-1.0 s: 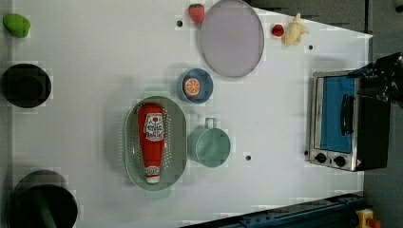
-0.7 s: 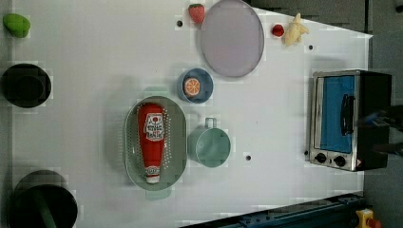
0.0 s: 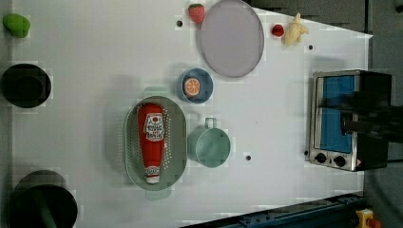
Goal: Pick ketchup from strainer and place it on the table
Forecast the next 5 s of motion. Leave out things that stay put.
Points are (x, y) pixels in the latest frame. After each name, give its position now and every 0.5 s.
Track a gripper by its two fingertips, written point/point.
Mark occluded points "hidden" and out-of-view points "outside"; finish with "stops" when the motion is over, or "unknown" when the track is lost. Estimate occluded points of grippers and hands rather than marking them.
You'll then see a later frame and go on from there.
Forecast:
red ketchup bottle: (152, 140) (152, 140) (152, 140) (152, 140) (152, 140) (153, 141) (157, 142) (172, 140) (198, 139) (250, 113) (311, 91)
black robot gripper: (319, 105)/(344, 126) (226, 141)/(251, 144) (166, 169)/(188, 174) (152, 153)/(173, 155) (144, 145)/(165, 146) (141, 145)/(162, 146) (147, 147)/(165, 147) (161, 144)/(179, 146) (185, 143)/(205, 145) (237, 116)/(258, 118) (299, 93)/(319, 93)

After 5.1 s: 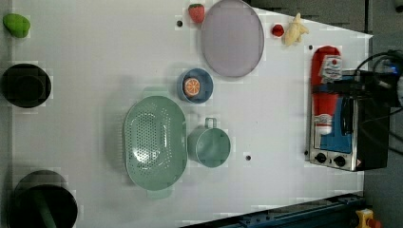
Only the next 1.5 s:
red ketchup bottle: (326, 88) (325, 105) (289, 112) (263, 116)
black robot gripper: (313, 89)/(333, 89) (316, 104)/(334, 104) (287, 110)/(306, 115) (267, 115)/(285, 122)

